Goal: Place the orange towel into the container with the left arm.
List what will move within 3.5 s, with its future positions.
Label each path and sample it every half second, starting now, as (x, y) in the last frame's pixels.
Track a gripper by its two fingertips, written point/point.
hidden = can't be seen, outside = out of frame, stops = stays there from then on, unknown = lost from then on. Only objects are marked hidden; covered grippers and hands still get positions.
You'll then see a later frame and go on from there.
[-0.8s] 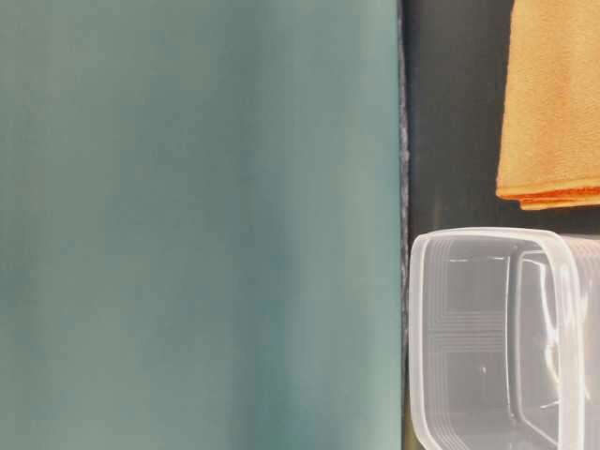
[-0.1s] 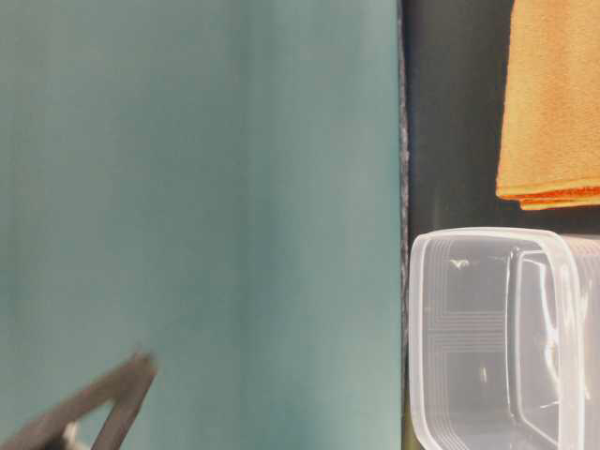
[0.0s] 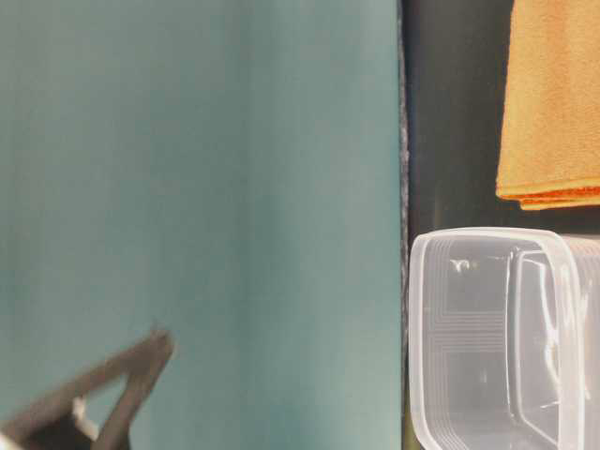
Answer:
orange towel: (552, 105) (552, 105) (529, 101) (505, 97) (482, 93) (453, 173) (424, 255) (396, 336)
robot gripper: (170, 340)/(159, 333) (307, 176)/(302, 167) (351, 134)/(347, 126) (395, 93)/(391, 87) (438, 52)/(435, 48) (415, 152)/(411, 148) (391, 254)/(387, 249) (367, 355)/(363, 351)

